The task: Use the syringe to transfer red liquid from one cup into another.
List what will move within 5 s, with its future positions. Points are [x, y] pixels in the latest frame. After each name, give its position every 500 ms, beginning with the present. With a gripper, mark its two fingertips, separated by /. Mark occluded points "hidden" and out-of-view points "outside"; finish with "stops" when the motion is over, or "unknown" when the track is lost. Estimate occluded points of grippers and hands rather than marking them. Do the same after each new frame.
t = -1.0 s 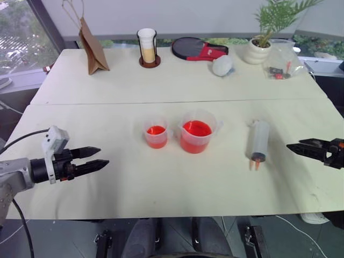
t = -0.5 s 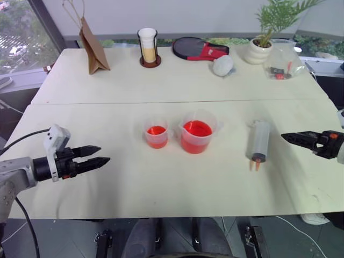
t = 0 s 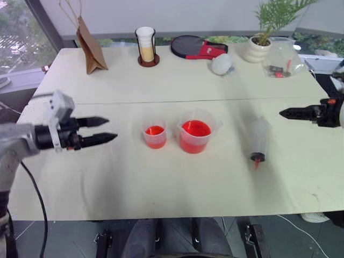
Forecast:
large clear syringe with orange tip: [259, 141] [257, 140] [258, 140] [237, 58] [201, 89] [195, 95] [195, 97] [196, 95] [197, 93] [190, 82] [157, 68]
left gripper: [110, 120]/[118, 135] [150, 105]/[155, 126] [153, 108]/[158, 128] [141, 92]/[147, 112] [148, 74]/[152, 96] [175, 47]/[182, 69] [191, 58]/[194, 69] [203, 60]/[205, 63] [200, 55]/[202, 62] [171, 47]/[175, 63] [125, 55]/[132, 68]
right gripper: [287, 110]/[279, 113] [269, 135]/[249, 132] [257, 134]/[247, 135] [237, 51]/[227, 54] [202, 84]/[191, 94] [196, 88]/[185, 98] [196, 91]/[185, 101] [197, 90]/[186, 100] [198, 92]/[187, 101] [191, 81]/[178, 90] [159, 70]/[146, 79]

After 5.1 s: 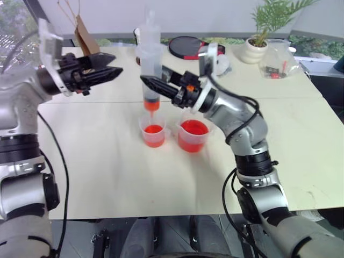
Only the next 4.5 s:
large clear syringe with orange tip: [150, 66] [147, 78] [147, 86] [146, 89] [148, 92] [149, 92] [152, 80] [176, 65] [275, 103] [256, 138]
left gripper: [116, 57]/[124, 69] [124, 39]/[131, 54] [138, 35]/[143, 49] [144, 47]/[145, 52] [144, 56]/[146, 60] [144, 62]/[148, 69] [137, 63]/[148, 82] [113, 69]/[121, 84] [174, 111]/[175, 139] [177, 120]/[178, 147]
right gripper: [153, 67]/[140, 77] [149, 80]/[138, 90] [148, 86]/[137, 97] [147, 89]/[137, 100] [149, 90]/[139, 101] [150, 86]/[140, 97] [153, 74]/[142, 84] [178, 61]/[165, 68] [275, 96]/[265, 98] [256, 131]/[245, 134]

